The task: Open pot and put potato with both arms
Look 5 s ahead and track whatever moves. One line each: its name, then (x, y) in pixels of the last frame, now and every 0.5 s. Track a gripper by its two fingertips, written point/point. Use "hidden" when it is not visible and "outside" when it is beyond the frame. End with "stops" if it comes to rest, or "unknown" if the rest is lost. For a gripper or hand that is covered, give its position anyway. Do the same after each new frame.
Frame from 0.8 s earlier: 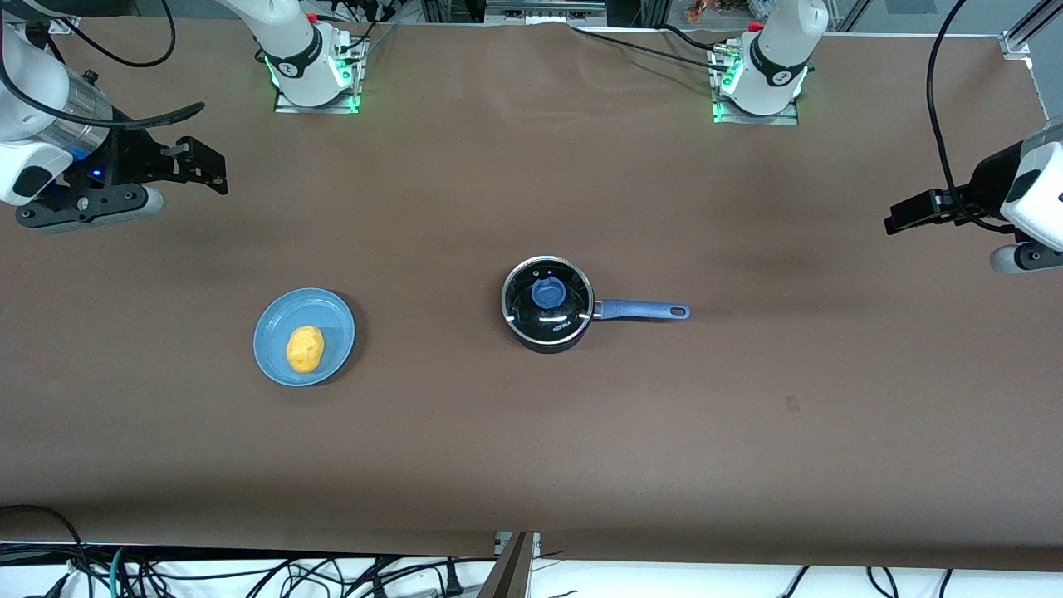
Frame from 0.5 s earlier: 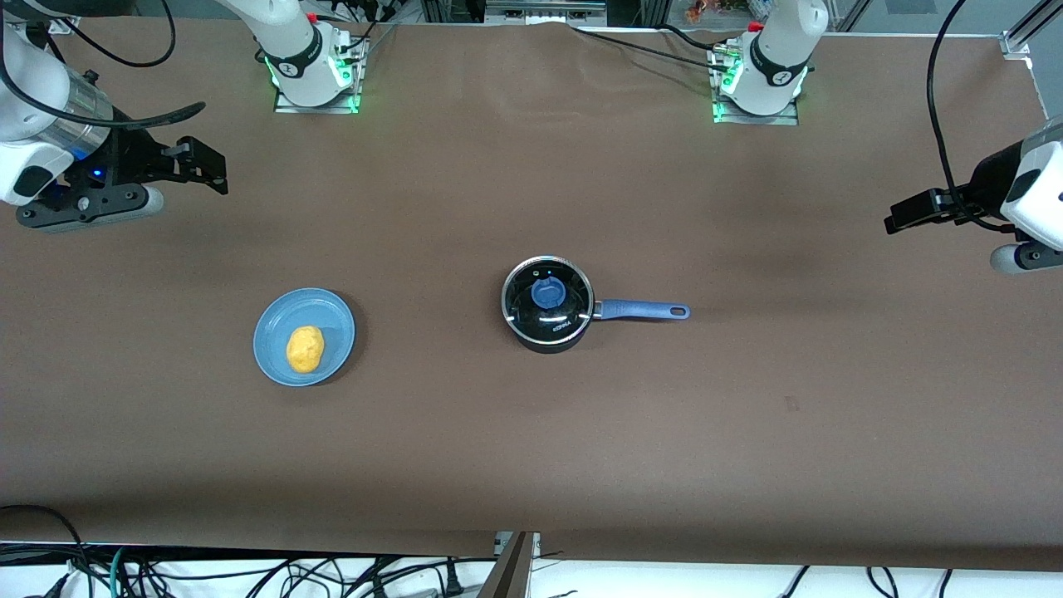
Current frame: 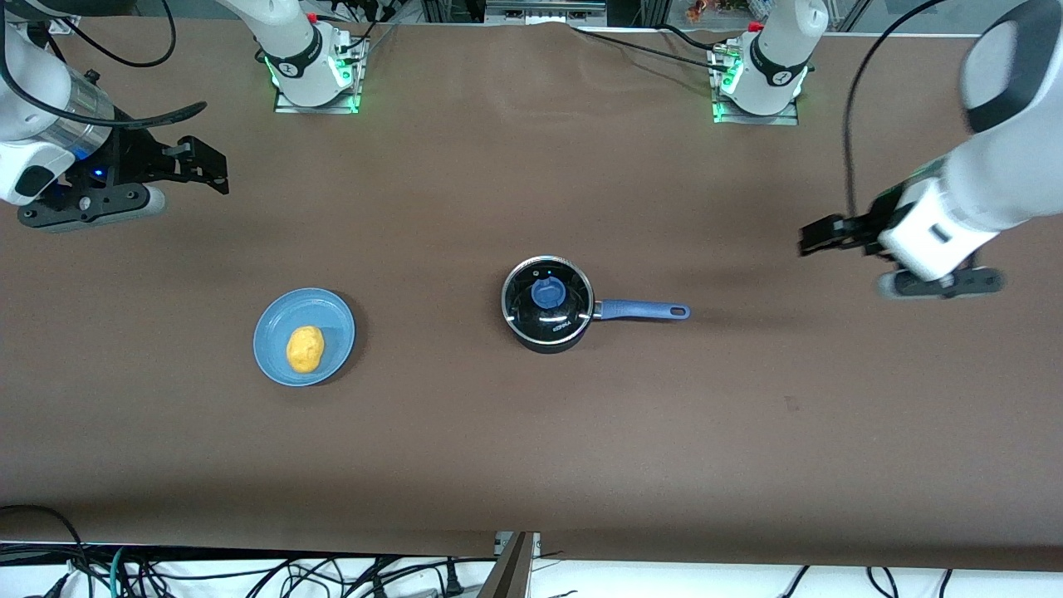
yellow potato: (304, 349) (304, 349) (304, 349) (304, 349) (304, 349) (305, 349) (306, 349) (309, 349) (378, 327) (476, 298) (534, 290)
glass lid with blue knob: (546, 299) (546, 299) (546, 299) (546, 299) (546, 299) (549, 299) (557, 301) (612, 325) (713, 353) (795, 367) (819, 368)
robot's left gripper: (801, 249)/(861, 248) (641, 294)/(692, 284) (564, 303)/(610, 289) (528, 292)/(572, 277) (526, 300)/(571, 287) (534, 302)/(567, 293) (536, 305)/(566, 297) (577, 323)/(609, 316) (713, 355)/(746, 356) (795, 365)/(825, 374) (807, 362)/(833, 373)
robot's right gripper: (158, 201)/(223, 189) (158, 201)/(223, 189) (164, 205)/(228, 193) (209, 273)/(264, 265) (254, 335)/(301, 335) (274, 344)/(318, 348) (280, 346)/(322, 351) (288, 347)/(319, 350) (351, 326)/(381, 335) (478, 279)/(508, 291) (503, 282)/(542, 297)

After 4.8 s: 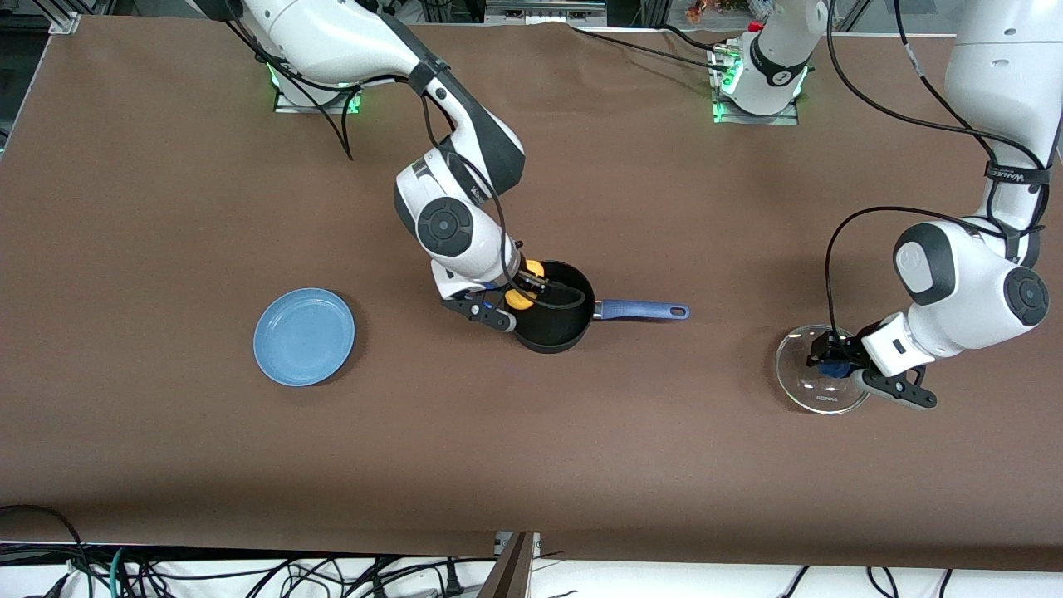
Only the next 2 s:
yellow potato: (525, 286) (545, 296) (565, 306) stops
robot's left gripper: (810, 363)/(838, 374) (806, 361)/(833, 372) (817, 346)/(858, 363) (851, 307)/(904, 314) (918, 247)/(986, 252)
robot's right gripper: (509, 278)/(539, 289) (491, 283)/(535, 299) (321, 293)/(372, 303) (198, 201)/(254, 204) (167, 159)/(229, 157)

